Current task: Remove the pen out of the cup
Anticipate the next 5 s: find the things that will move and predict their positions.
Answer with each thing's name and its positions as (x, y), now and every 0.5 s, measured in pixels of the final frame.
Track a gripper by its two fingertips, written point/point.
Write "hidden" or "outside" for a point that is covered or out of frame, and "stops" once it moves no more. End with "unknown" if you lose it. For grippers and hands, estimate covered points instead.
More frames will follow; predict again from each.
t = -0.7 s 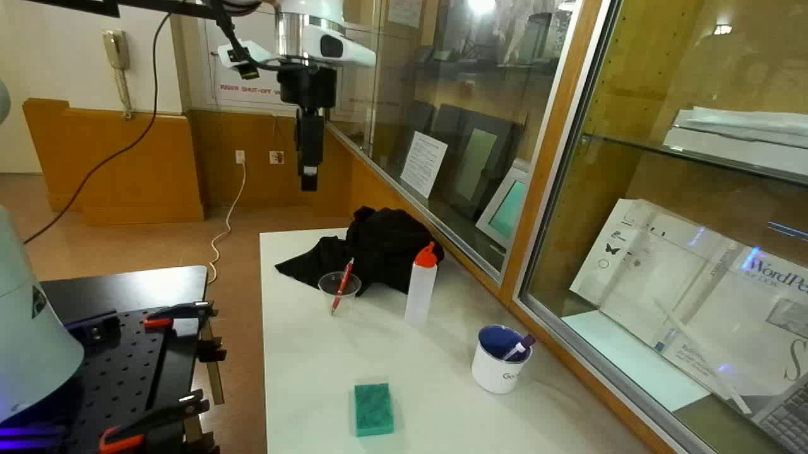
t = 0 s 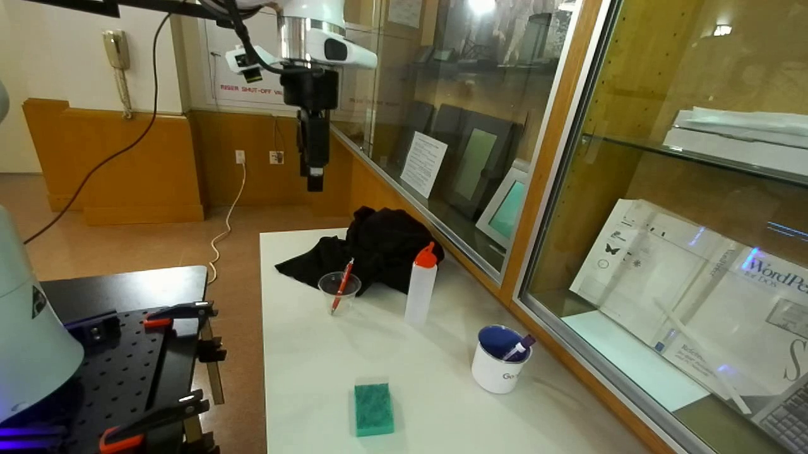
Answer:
red pen: (342, 286) (342, 286) (342, 286) (342, 286) (342, 286) (342, 286) (342, 286) (343, 283) (347, 269) (360, 252) (367, 252)
gripper: (317, 190)/(308, 176) (351, 208)/(327, 195) (367, 234)/(338, 222) (368, 244)/(340, 232) (371, 256)/(341, 244) (361, 267)/(334, 255) (362, 270)/(341, 261) (358, 264)/(353, 262) (360, 250)/(355, 248) (378, 207)/(373, 205) (389, 221)/(385, 217)

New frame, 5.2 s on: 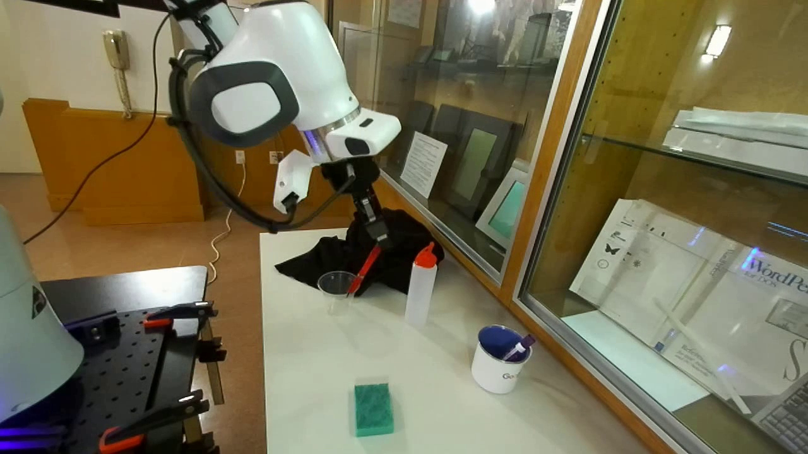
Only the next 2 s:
red pen: (364, 271) (324, 294) (319, 325) (330, 344) (340, 361)
gripper: (388, 245)/(386, 240) (351, 285)/(353, 278) (349, 327)/(351, 320) (357, 363)/(359, 354) (369, 361)/(373, 330)

